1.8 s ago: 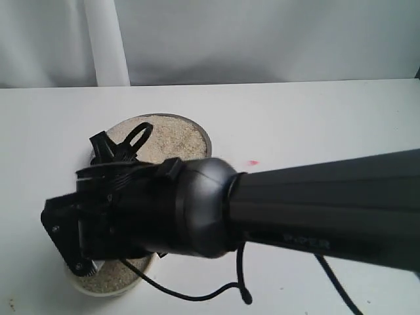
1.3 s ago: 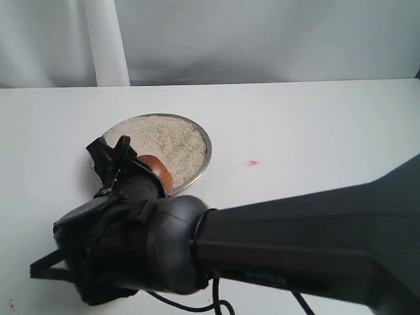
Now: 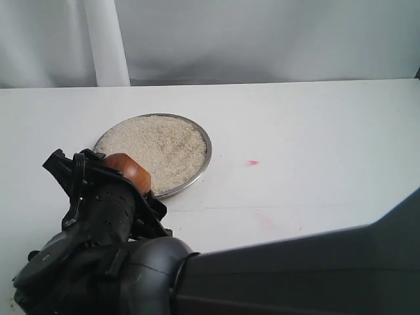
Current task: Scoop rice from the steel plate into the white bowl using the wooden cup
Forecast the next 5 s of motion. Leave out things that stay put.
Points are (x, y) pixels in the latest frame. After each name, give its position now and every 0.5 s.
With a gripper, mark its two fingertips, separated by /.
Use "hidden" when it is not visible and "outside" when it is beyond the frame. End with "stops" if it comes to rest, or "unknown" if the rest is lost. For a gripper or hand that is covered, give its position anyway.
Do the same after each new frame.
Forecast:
wooden cup: (125, 179) (140, 192) (142, 191) (142, 192) (140, 189) (139, 180) (144, 161) (143, 72) (179, 108) (184, 125) (179, 128)
robot's right gripper: (142, 190)/(98, 158) (160, 206)/(116, 174) (157, 208)/(113, 176) (163, 206)/(119, 175) (161, 210)/(117, 179) (140, 185)/(84, 164) (149, 184)/(110, 146) (150, 86)/(150, 31) (195, 132)/(189, 94) (207, 138)/(193, 104) (196, 142)/(175, 113)

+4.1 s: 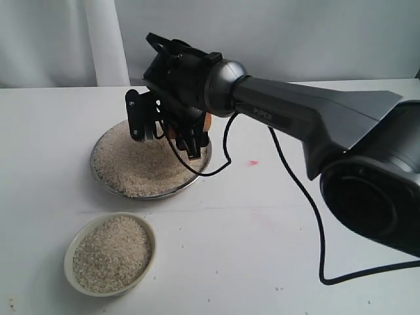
wooden cup: (188, 122) (183, 125) (178, 129) hidden hidden hidden (136, 146) (124, 118) (108, 83) (82, 61) (102, 133)
steel plate of rice: (151, 156) (151, 156) (151, 156) (150, 156) (149, 157) (143, 158) stops
robot's right gripper: (197, 140)/(190, 103) (205, 136)/(190, 103) (194, 144)/(173, 115) (181, 151)/(161, 121) (162, 160)/(147, 127) (145, 167)/(134, 132) (139, 168)/(142, 132) (130, 167)/(144, 135) (105, 117)/(125, 84) (87, 99)/(99, 51) (91, 161)/(87, 106)

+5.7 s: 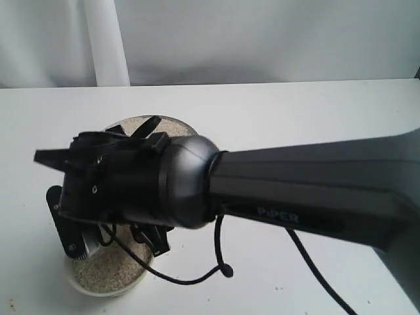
wooden cup: hidden (153, 198) (149, 198) (152, 194) (142, 187) (121, 181) hidden hidden (158, 104) (173, 128) hidden
robot's right gripper: (156, 214)/(138, 167) (168, 220)/(141, 178) (165, 217)/(129, 178) (170, 215)/(134, 176) (170, 202)/(126, 171) (148, 192)/(98, 169) (125, 191)/(74, 166) (157, 159)/(128, 119) (188, 78)/(176, 31) (190, 138)/(177, 103) (189, 141)/(173, 109)

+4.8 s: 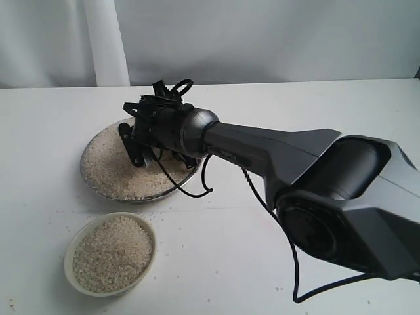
wooden cup: hidden hidden (155, 135) hidden hidden hidden hidden (116, 134) (110, 105) (105, 139) (115, 203)
steel plate of rice: (142, 159) (141, 159) (141, 159) (139, 160) (134, 161) stops
robot's right gripper: (192, 139)/(178, 106) (182, 145)/(164, 115) (162, 154)/(143, 123) (145, 164)/(132, 129) (132, 169)/(125, 132) (125, 172)/(124, 135) (119, 173)/(128, 137) (99, 141)/(115, 105) (112, 141)/(117, 95) (114, 169)/(108, 117) (143, 210)/(127, 163)

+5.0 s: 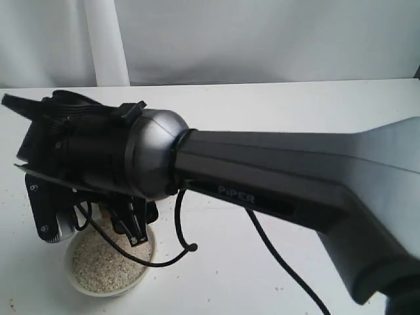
wooden cup: (115, 203) (110, 182) (116, 191) (116, 188) (119, 195) (128, 185) (136, 176) (132, 168) (128, 160) (124, 152) hidden
robot's right gripper: (143, 210)/(127, 163) (128, 209)/(101, 164) (135, 207)/(101, 168) (135, 204)/(99, 166) (140, 218)/(105, 179) (172, 196)/(134, 159) (155, 191)/(114, 158) (126, 199)/(80, 167) (137, 190)/(92, 160) (137, 171)/(107, 122) (162, 46)/outside

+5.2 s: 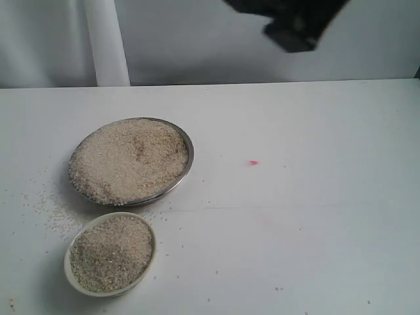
wooden cup: hidden (374, 16) (357, 91) (335, 136) (312, 174) (302, 180) (299, 184) (298, 187) (297, 190) stops
robot's right gripper: outside (327, 42)/outside (314, 105)/(368, 79) (284, 153)/(326, 133) (280, 186)/(318, 170) (272, 192)/(306, 175) (271, 194)/(305, 176) (266, 192)/(305, 169) (285, 143)/(335, 116) (344, 111)/(349, 108) (405, 79)/(405, 79)

